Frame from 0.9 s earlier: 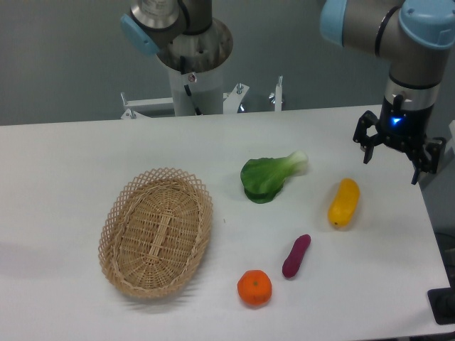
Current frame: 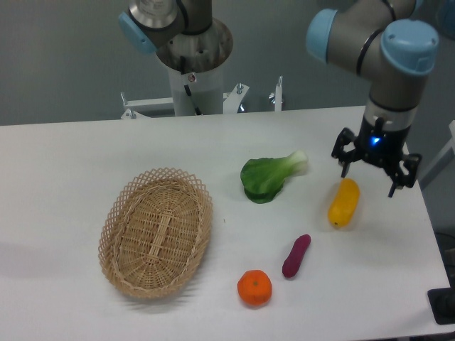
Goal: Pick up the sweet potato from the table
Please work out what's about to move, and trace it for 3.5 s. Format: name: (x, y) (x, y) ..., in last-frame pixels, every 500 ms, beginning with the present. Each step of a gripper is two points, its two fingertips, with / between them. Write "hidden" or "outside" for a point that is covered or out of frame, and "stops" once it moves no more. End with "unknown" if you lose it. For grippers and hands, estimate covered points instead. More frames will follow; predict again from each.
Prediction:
purple sweet potato: (296, 256) (296, 256) (296, 256) (296, 256) (296, 256) (300, 254) (322, 243) (348, 214)
gripper: (390, 191)/(346, 173) (353, 231)/(311, 217) (327, 257)/(288, 242) (313, 257)/(278, 241) (308, 258)/(285, 248) (303, 256)/(296, 252) (330, 245)/(320, 241) (361, 204)/(350, 201)

